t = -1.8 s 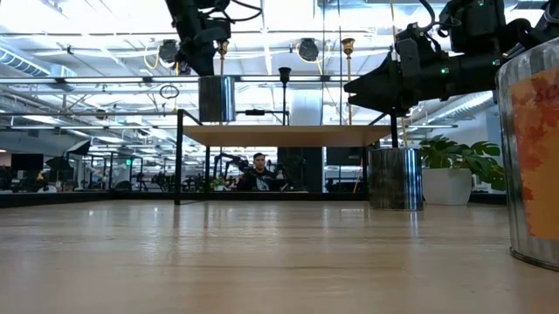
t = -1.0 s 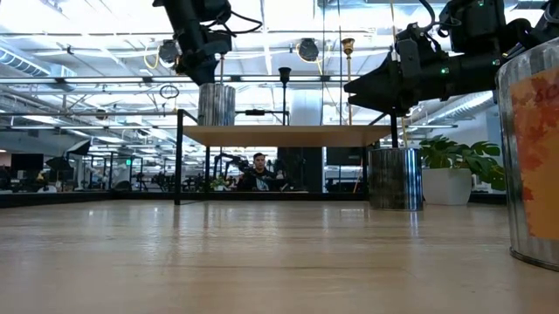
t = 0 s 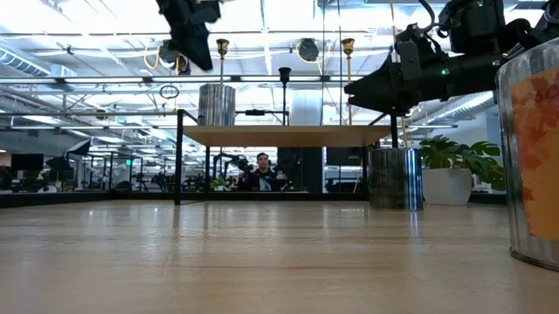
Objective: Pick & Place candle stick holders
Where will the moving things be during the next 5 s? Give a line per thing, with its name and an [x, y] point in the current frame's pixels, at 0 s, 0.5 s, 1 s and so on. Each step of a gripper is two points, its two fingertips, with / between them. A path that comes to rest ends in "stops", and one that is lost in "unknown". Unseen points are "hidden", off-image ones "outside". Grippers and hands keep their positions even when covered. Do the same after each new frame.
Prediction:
shiny metal can: [396, 179] [396, 179] [396, 179] [396, 179] [396, 179] [396, 179] [403, 179] [364, 123] [345, 52] [355, 94] [362, 102]
robot's left gripper: [207, 71]/[210, 70] [185, 29]/[185, 24] [184, 80]/[180, 77] [196, 78]/[190, 75] [187, 92]/[180, 88] [183, 96]/[177, 93] [183, 96]/[177, 93] [183, 96]/[177, 93] [189, 89]/[182, 86] [192, 84]/[186, 81] [193, 83]/[186, 80]
robot's right gripper: [345, 91]/[350, 102] [348, 92]/[347, 102] [349, 89]/[347, 101] [343, 53]/[335, 74] [370, 98]/[369, 108] [393, 155]/[394, 154] [394, 164]/[395, 162] [360, 111]/[360, 111] [344, 6]/[344, 6] [347, 73]/[347, 73] [354, 86]/[355, 86]

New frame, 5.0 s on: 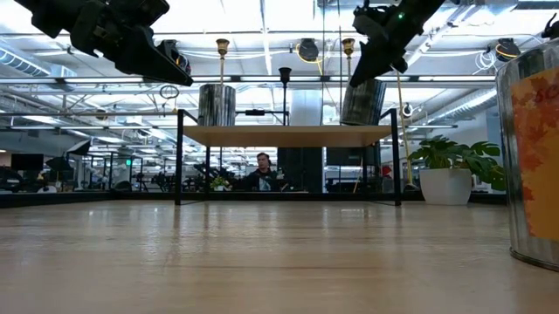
metal can with orange label: [536, 154] [536, 154] [536, 154] [536, 154] [536, 154] [536, 154] [536, 154] [536, 154] [516, 148] [414, 114] [311, 81]
robot's left gripper: [193, 83]/[186, 80] [192, 83]/[186, 80] [192, 83]/[186, 80] [192, 83]/[186, 80] [192, 83]/[186, 81] [191, 84]/[185, 82] [193, 81]/[187, 78] [200, 70]/[195, 66] [201, 69]/[195, 66] [202, 66]/[196, 64] [205, 59]/[200, 57]
robot's right gripper: [354, 86]/[355, 86] [353, 85]/[354, 85] [352, 86]/[353, 87] [346, 81]/[347, 81] [328, 59]/[329, 60] [331, 11]/[326, 26] outside [540, 48]/[483, 87] [506, 112]/[497, 118] [457, 92]/[456, 92] [322, 67]/[322, 67]

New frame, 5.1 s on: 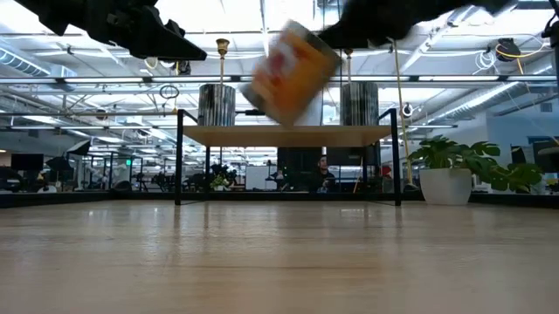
metal can with orange label: [291, 74] [283, 63] [308, 102] [296, 100] [297, 101] [300, 103] [306, 105] [307, 105] [307, 105] [305, 105] [298, 106]
robot's right gripper: [301, 48]/[301, 48] [296, 41]/[296, 41] [316, 84]/[316, 84] [307, 88]/[307, 88] [302, 91]/[303, 91] [301, 90]/[302, 90] [294, 80]/[298, 80] [310, 71]/[313, 70] [322, 85]/[328, 82] [316, 89]/[323, 89] [303, 92]/[309, 93]

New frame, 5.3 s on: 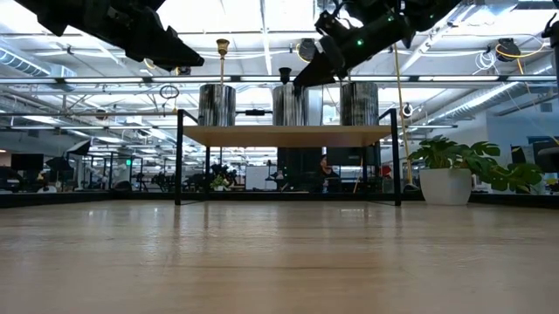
robot's left gripper: [204, 62]/[199, 58] [197, 40]/[193, 35] [155, 35]/[152, 30] [159, 74]/[156, 70] [154, 87]/[151, 85] stops
robot's right gripper: [296, 83]/[302, 85] [307, 15]/[309, 24] [372, 10]/[364, 20] [412, 50]/[410, 52] [426, 77]/[426, 77] [429, 90]/[429, 90] stops

